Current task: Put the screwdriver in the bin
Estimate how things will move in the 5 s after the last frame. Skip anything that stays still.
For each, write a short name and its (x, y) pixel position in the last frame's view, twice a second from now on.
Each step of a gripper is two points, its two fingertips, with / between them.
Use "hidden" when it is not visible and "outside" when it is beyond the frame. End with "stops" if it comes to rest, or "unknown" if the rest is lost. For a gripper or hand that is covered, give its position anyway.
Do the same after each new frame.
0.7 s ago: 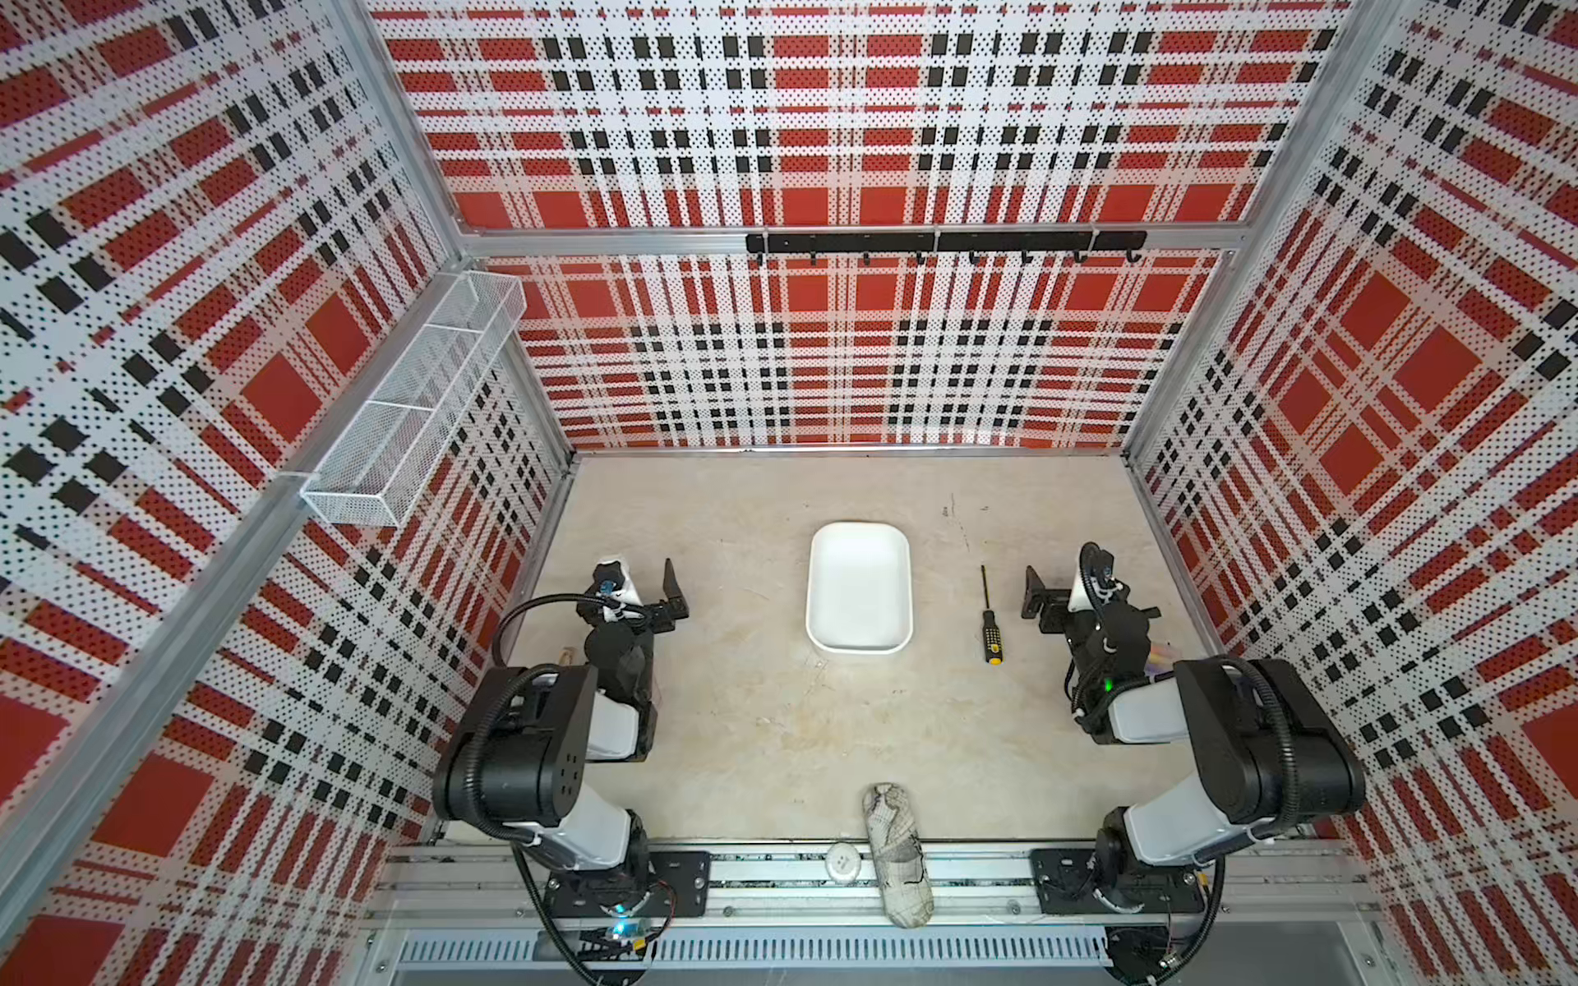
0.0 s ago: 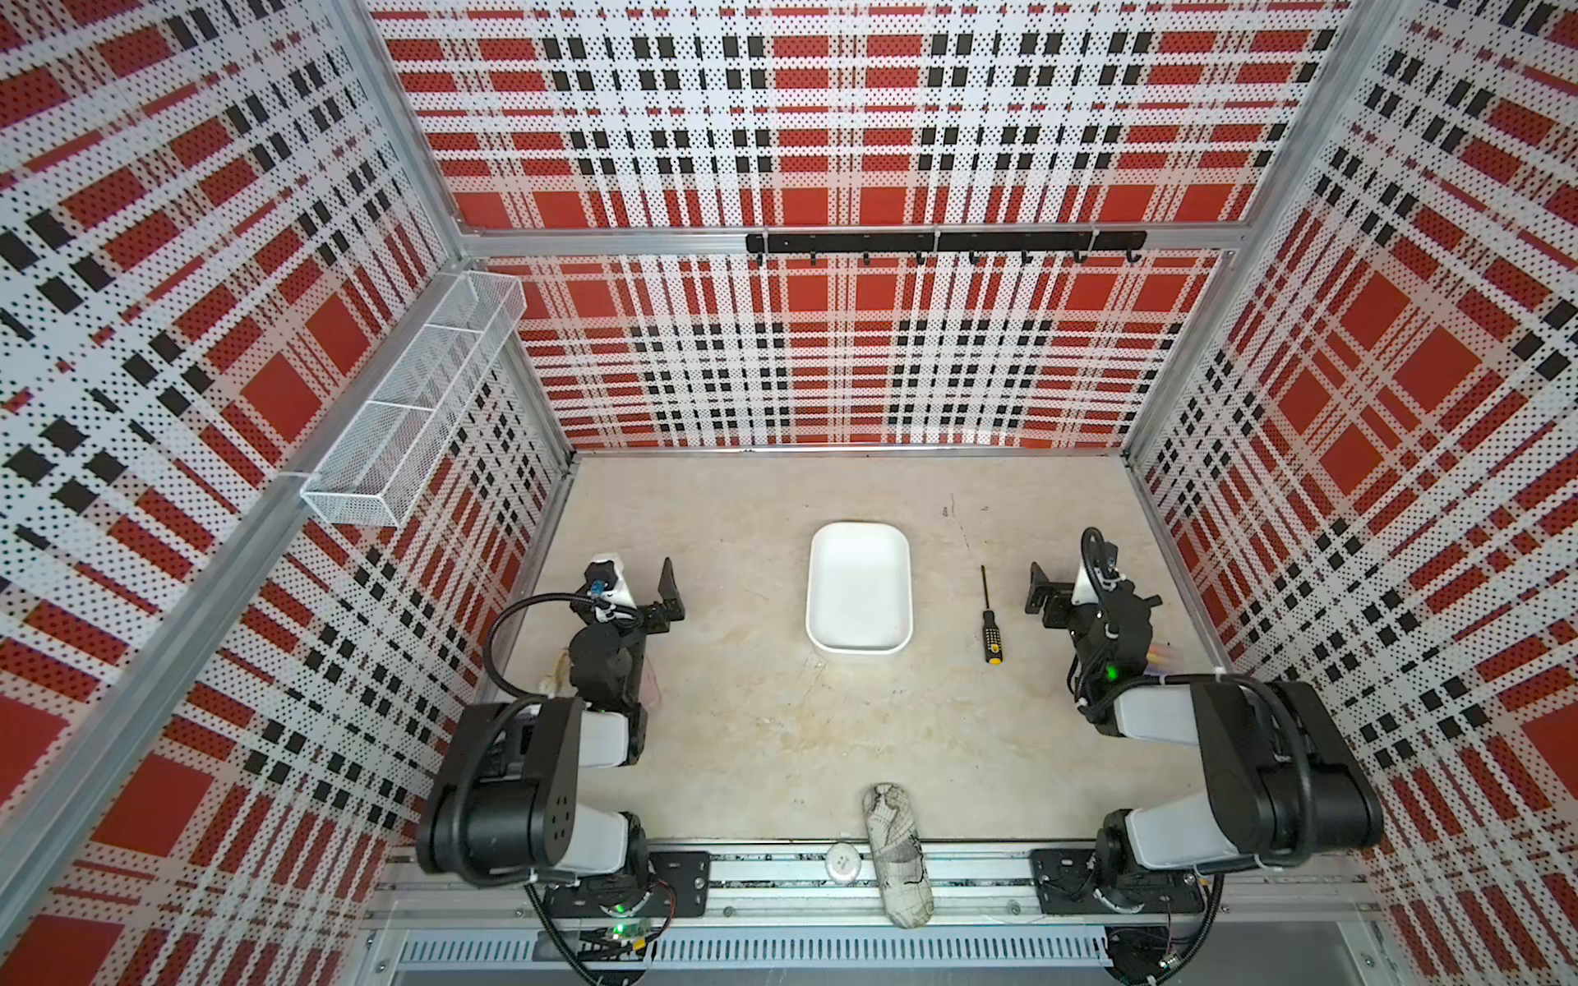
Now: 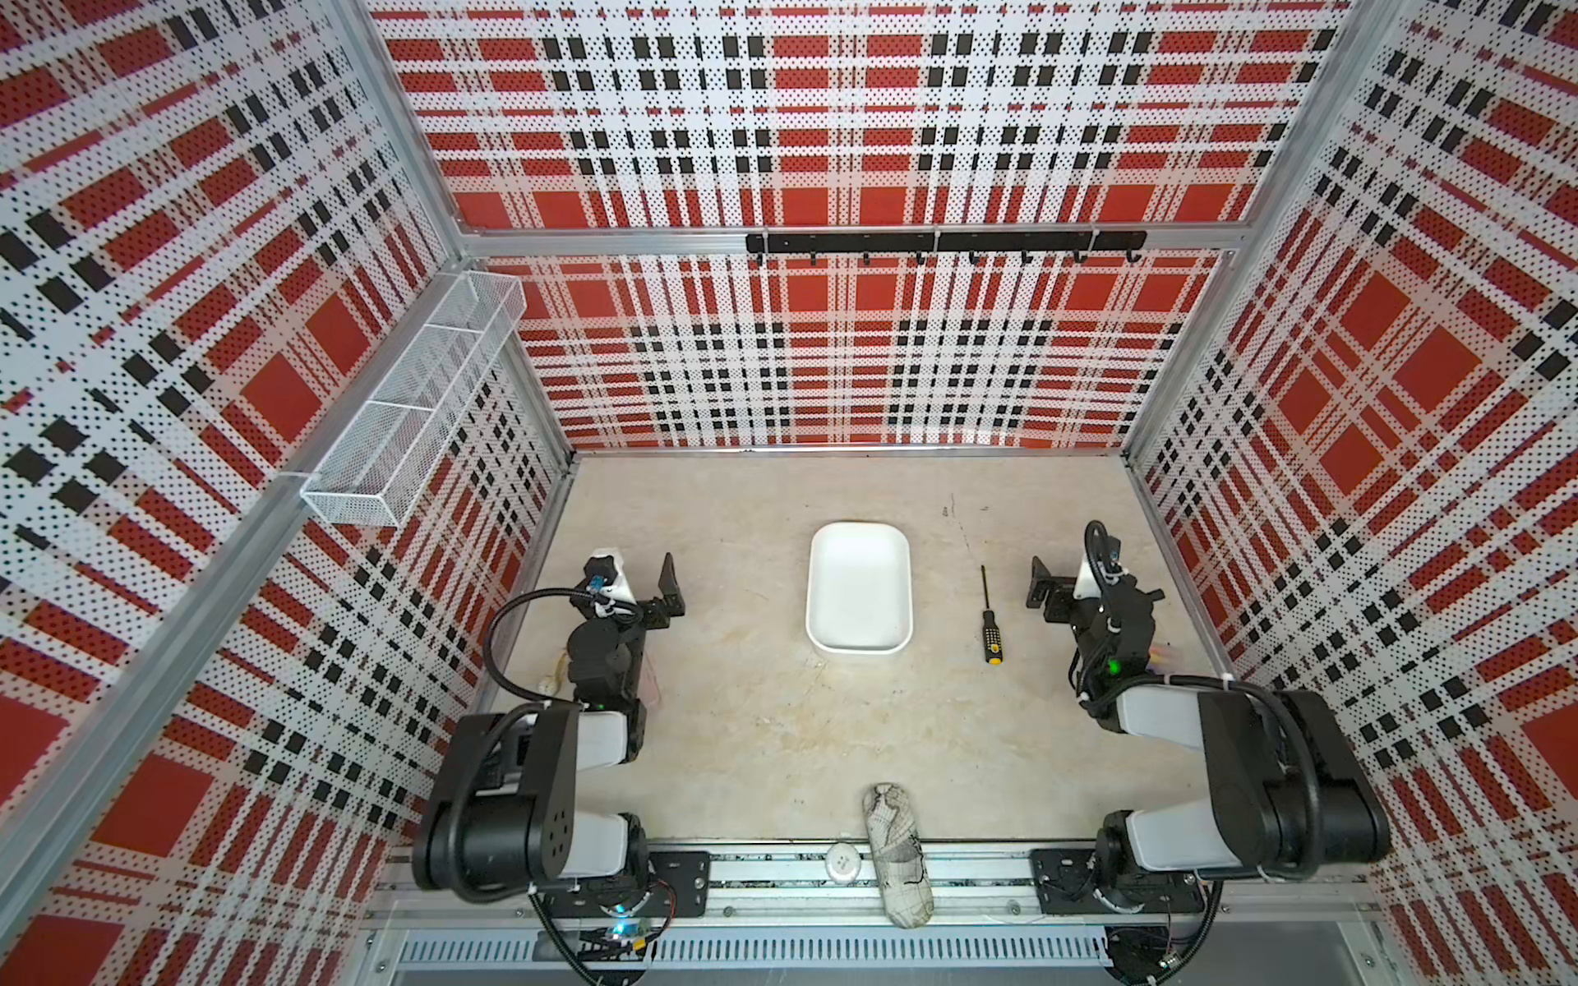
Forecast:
black and yellow screwdriver: (989, 619) (989, 619) (989, 619) (989, 619) (989, 613) hidden hidden hidden hidden hidden (863, 604)
left gripper: (668, 552)/(611, 555) (722, 546)/(671, 548) (747, 554)/(708, 555) (765, 565)/(738, 565) stops
right gripper: (1035, 557)/(1092, 555) (982, 592)/(1020, 587) (973, 618)/(1001, 610) (975, 641)/(996, 629) (983, 637)/(995, 629) (923, 601)/(936, 594) (859, 589)/(874, 583) (849, 615)/(864, 610) stops

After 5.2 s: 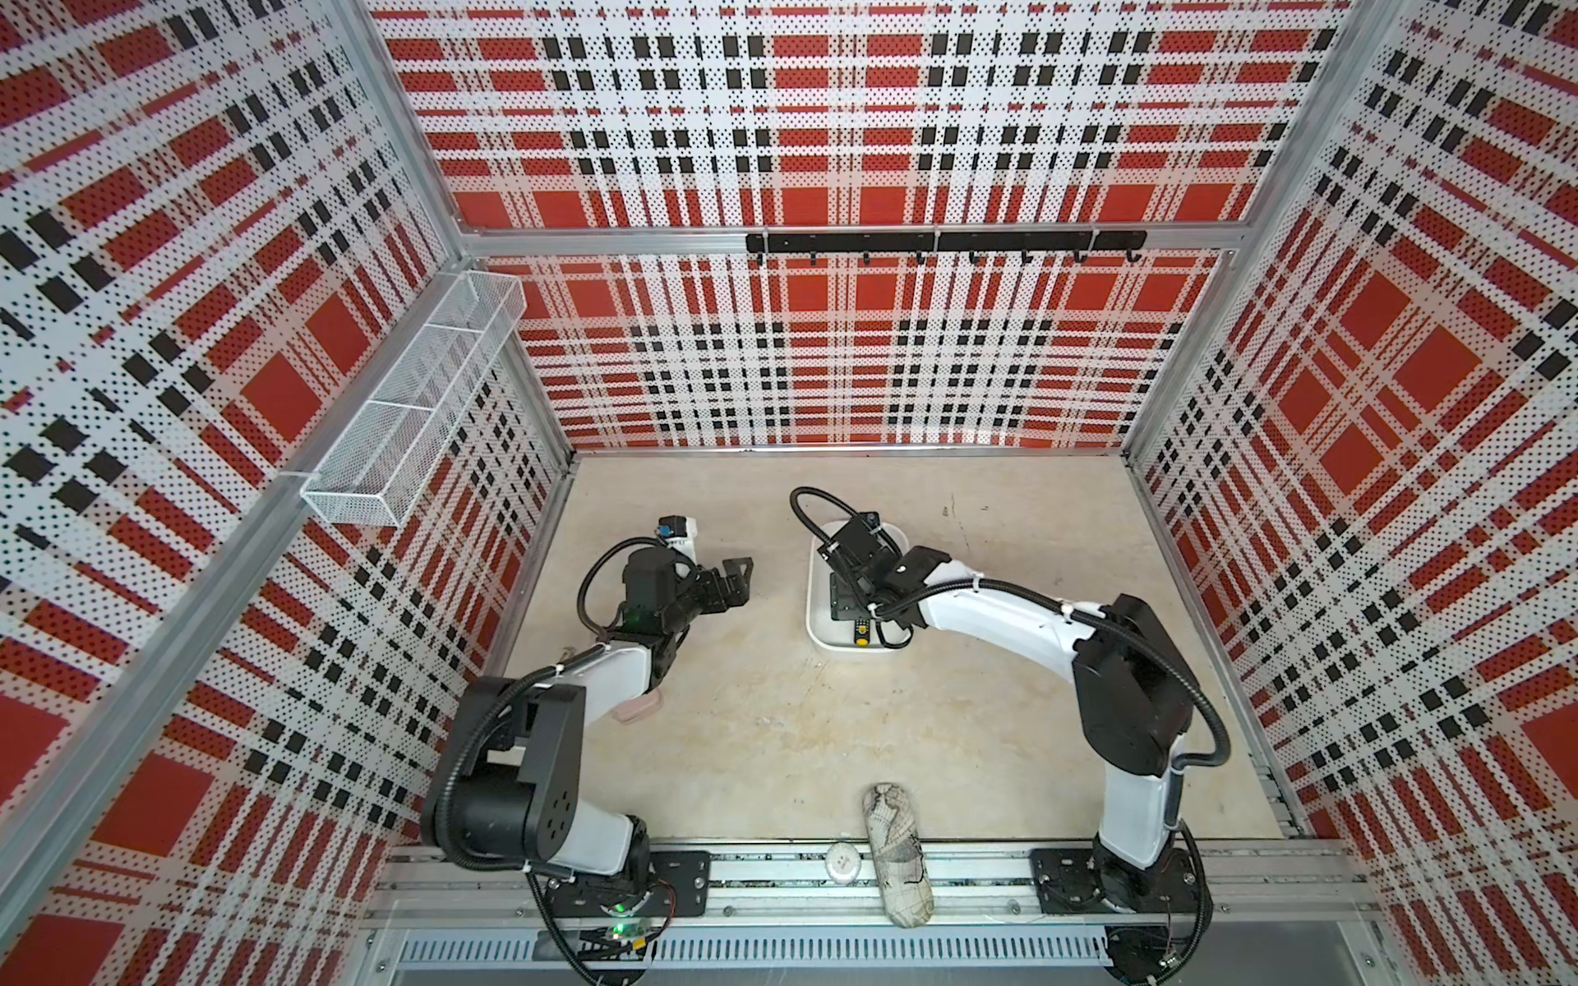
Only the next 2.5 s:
left gripper: (752, 560)/(727, 560) (717, 556)/(677, 558) (685, 553)/(635, 555) (674, 563)/(619, 566) stops
right gripper: (838, 614)/(870, 604) (947, 608)/(970, 591) (1036, 590)/(1076, 585) (1061, 580)/(1116, 582) (1047, 569)/(1104, 571) (1041, 562)/(1097, 564)

